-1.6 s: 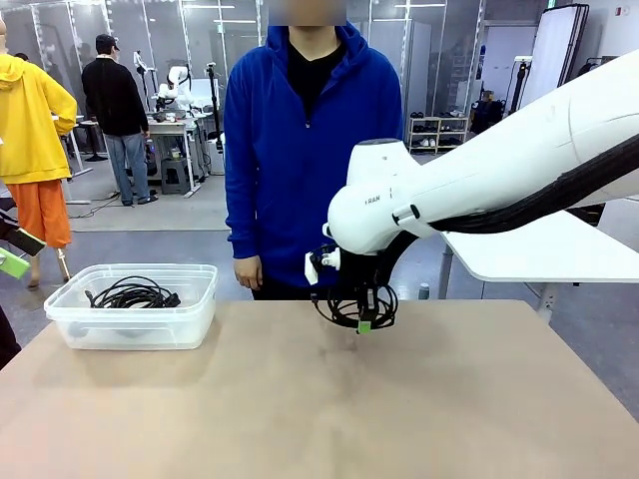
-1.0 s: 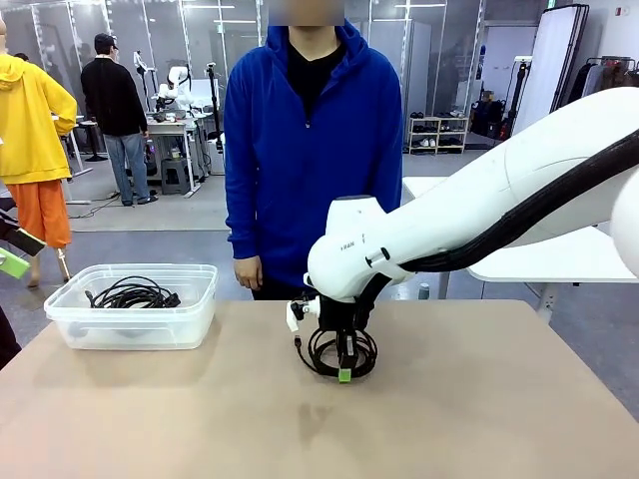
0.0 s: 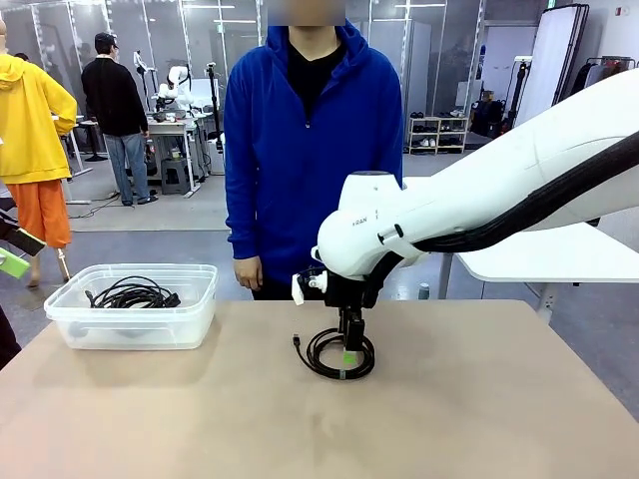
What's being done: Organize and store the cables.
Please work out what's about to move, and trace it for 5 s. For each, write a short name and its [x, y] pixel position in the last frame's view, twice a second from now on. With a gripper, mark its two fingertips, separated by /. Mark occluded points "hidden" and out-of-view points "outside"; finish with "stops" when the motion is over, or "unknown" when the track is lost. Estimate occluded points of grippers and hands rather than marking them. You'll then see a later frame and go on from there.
robot's left gripper: [21, 273]/[38, 251] [33, 271]/[52, 247] [119, 278]/[139, 252] [231, 293]/[237, 265] [283, 321]/[273, 290] [287, 337]/[277, 304] [291, 340]/[281, 307] [291, 340]/[280, 307] [314, 341]/[306, 306] [335, 350]/[328, 313] [350, 373]/[345, 337]
robot's right gripper: [345, 333]/[348, 360] [372, 306]/[374, 337] [451, 274]/[445, 304] [560, 274]/[545, 298] outside/[618, 299] outside outside outside stops

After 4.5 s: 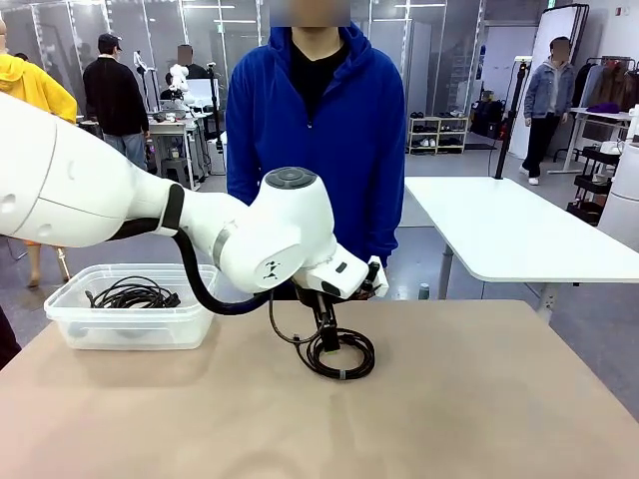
coiled black cable: [337, 353] [337, 353] [337, 353] [337, 353] [337, 353] [338, 353] [338, 336] [336, 300] [336, 291] [323, 279] [268, 242]
robot's left gripper: [335, 350]/[328, 313] [350, 373]/[345, 337] [354, 383]/[351, 348] [346, 390]/[343, 356] [344, 383]/[343, 369] [348, 376]/[348, 375] [345, 371]/[344, 366] [336, 316]/[337, 312] [335, 313]/[336, 309] [329, 305]/[329, 300] [254, 258]/[257, 254]

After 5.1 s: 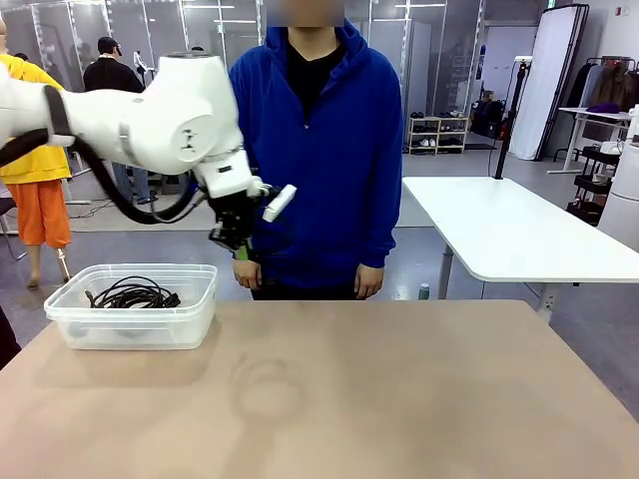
coiled black cable: [255, 234] [198, 231] [155, 236] [144, 268] [143, 294] [143, 300] stops
robot's left gripper: [240, 255]/[243, 251] [185, 248]/[188, 243] [141, 251]/[143, 246] [138, 284]/[139, 280] [135, 309]/[136, 300] [131, 301]/[135, 278] stops

